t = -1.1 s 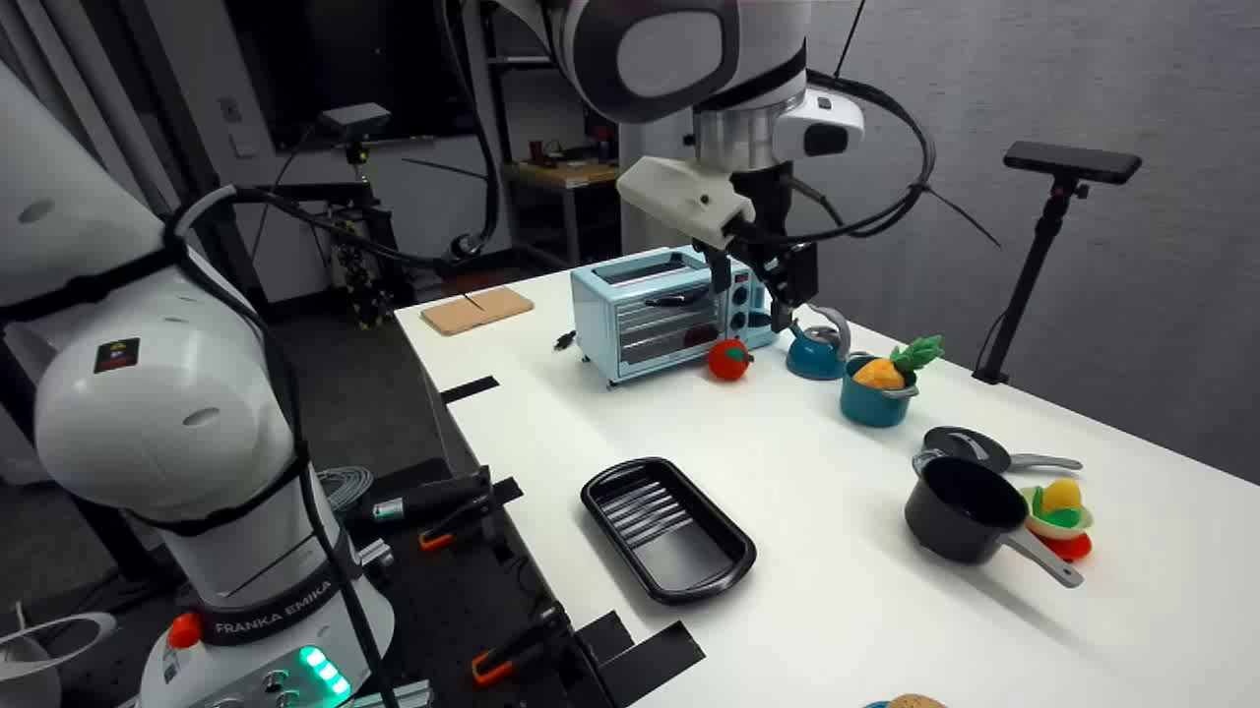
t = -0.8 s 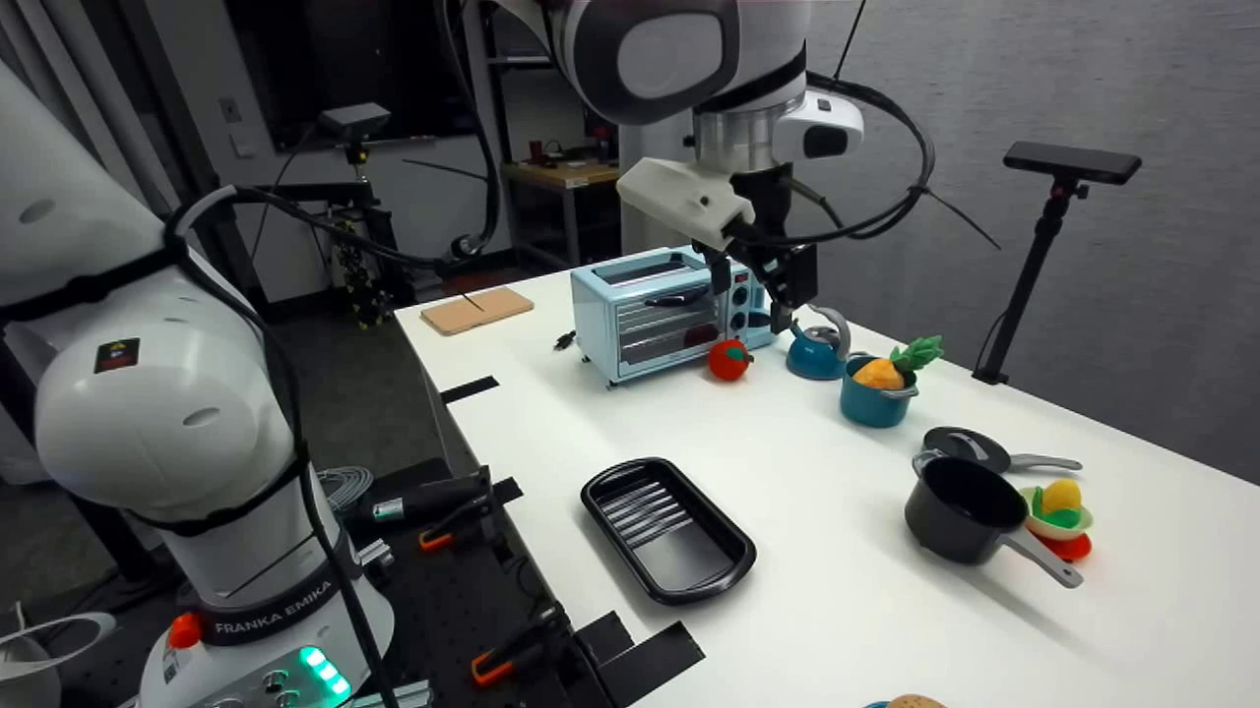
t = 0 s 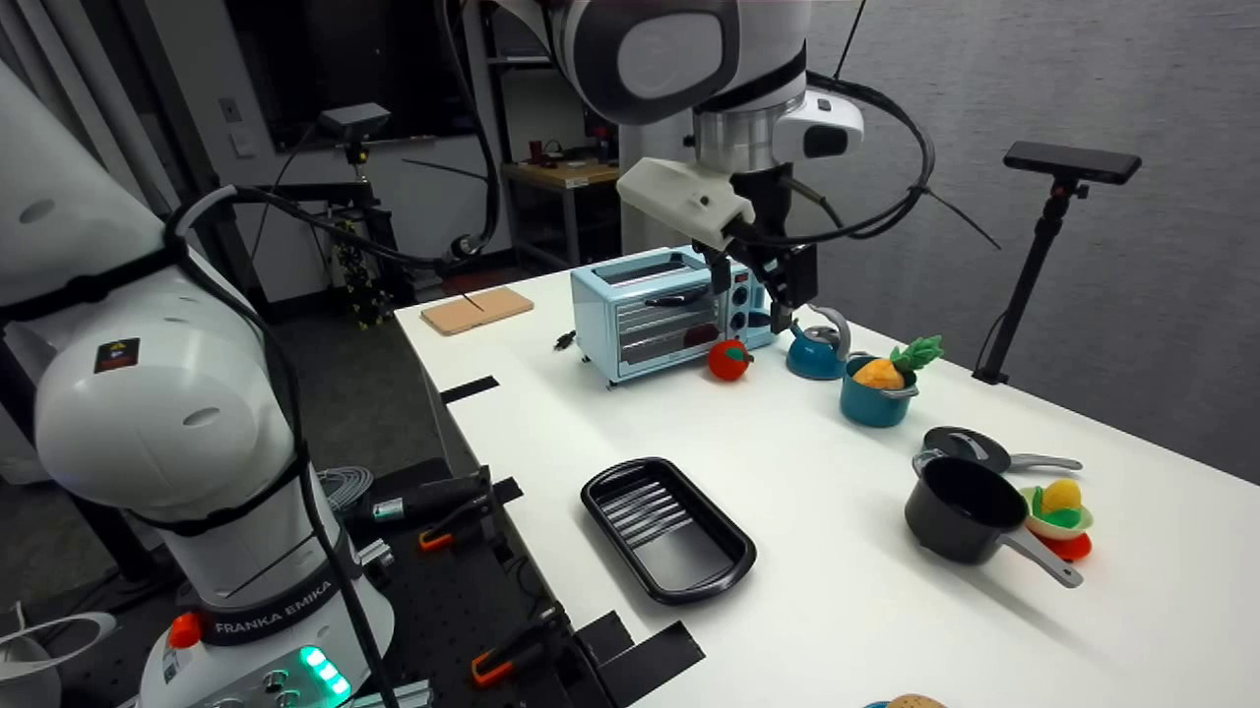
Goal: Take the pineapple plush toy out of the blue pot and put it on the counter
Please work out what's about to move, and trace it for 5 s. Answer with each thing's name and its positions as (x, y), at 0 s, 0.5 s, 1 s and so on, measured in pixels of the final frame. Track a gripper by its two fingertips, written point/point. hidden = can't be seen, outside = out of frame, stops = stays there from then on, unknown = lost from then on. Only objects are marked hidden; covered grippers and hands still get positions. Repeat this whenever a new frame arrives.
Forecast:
gripper: (781, 327)/(725, 293) (788, 324)/(732, 292) (808, 324)/(753, 294) (850, 318)/(795, 292) (884, 331)/(830, 307) (896, 334)/(845, 311) (902, 332)/(851, 309) (900, 332)/(850, 309) (913, 346)/(862, 326) (934, 352)/(883, 335) (947, 349)/(898, 331)

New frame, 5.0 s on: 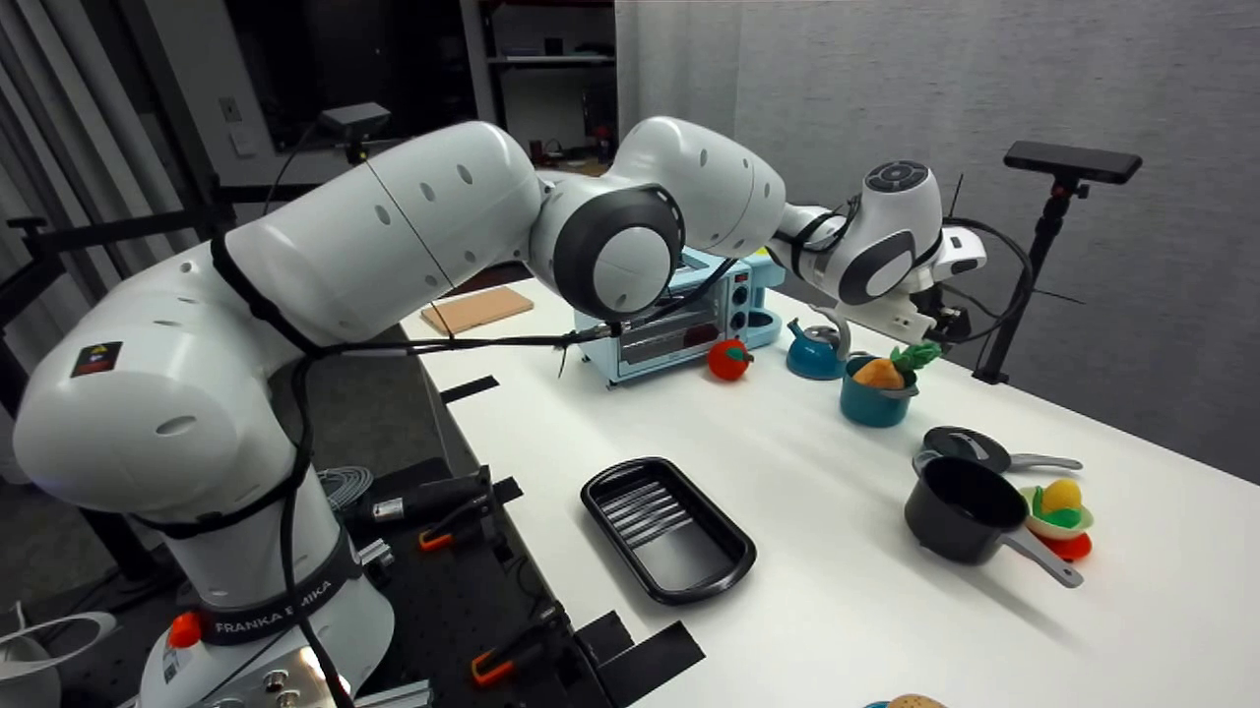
pineapple plush toy: (892, 374) (887, 372) (890, 363) (894, 346) (896, 327) (878, 319) (852, 321) (834, 318) (820, 322) (807, 353) (785, 380)
gripper: (947, 349)/(898, 331) (931, 343)/(910, 335) (919, 324)/(919, 324) (924, 297)/(923, 297) (924, 272)/(924, 271) (898, 261)/(897, 260) (868, 272)/(868, 272) (842, 262)/(841, 261) (821, 266)/(821, 266) (836, 286)/(835, 286) (863, 291)/(831, 287)

